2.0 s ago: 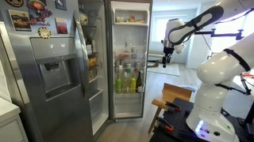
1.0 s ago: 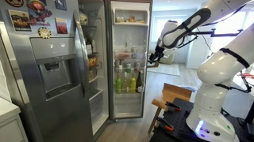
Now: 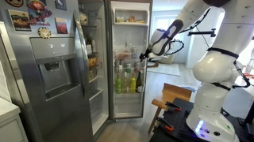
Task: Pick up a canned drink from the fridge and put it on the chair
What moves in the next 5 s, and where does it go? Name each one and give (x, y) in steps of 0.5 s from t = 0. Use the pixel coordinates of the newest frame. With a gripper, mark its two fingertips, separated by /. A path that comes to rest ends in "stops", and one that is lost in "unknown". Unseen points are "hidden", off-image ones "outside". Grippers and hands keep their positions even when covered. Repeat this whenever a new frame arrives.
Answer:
gripper: (149, 61)/(141, 61) (144, 60)/(137, 60) (137, 60)/(130, 61) (134, 62)/(127, 63) (132, 64)/(125, 65) (132, 64)/(125, 65) (132, 65)/(126, 66) (132, 65)/(126, 66) (131, 66)/(127, 66) (130, 66)/(127, 67) (133, 65)/(126, 66)

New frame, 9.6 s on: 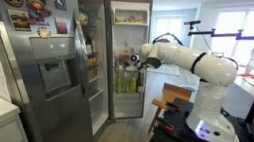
gripper: (132, 64)/(127, 64) (132, 64)/(127, 65) (132, 65)/(127, 65) (132, 65)/(127, 65) (132, 65)/(127, 65) (133, 67)/(127, 67) (134, 67)/(127, 67) (135, 65)/(128, 65) (137, 62)/(129, 62) (137, 60)/(130, 60) (137, 60)/(130, 60)

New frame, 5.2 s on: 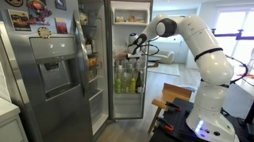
gripper: (136, 61)/(129, 62) (135, 63)/(128, 63) (134, 63)/(127, 64) (134, 64)/(127, 65) (133, 65)/(126, 66) (134, 65)/(127, 66) (133, 66)/(128, 67) (132, 66)/(128, 67) (132, 66)/(127, 66) (132, 66)/(128, 66) (130, 64)/(126, 64)

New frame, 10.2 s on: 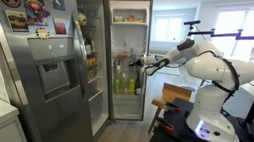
green and white drink can: (131, 66) (133, 66) (130, 67) (131, 73) (139, 72) (148, 74) (149, 76) (149, 78) (152, 79) (158, 82) (162, 82)
gripper: (132, 64)/(129, 66) (134, 65)/(132, 66) (133, 66)/(130, 68) (134, 73)/(132, 74) (142, 71)/(140, 72) (151, 72)/(149, 74) (152, 74)/(149, 76) (151, 75)/(147, 77) (153, 76)/(149, 78) (160, 80)/(156, 81) (166, 81)/(161, 81)

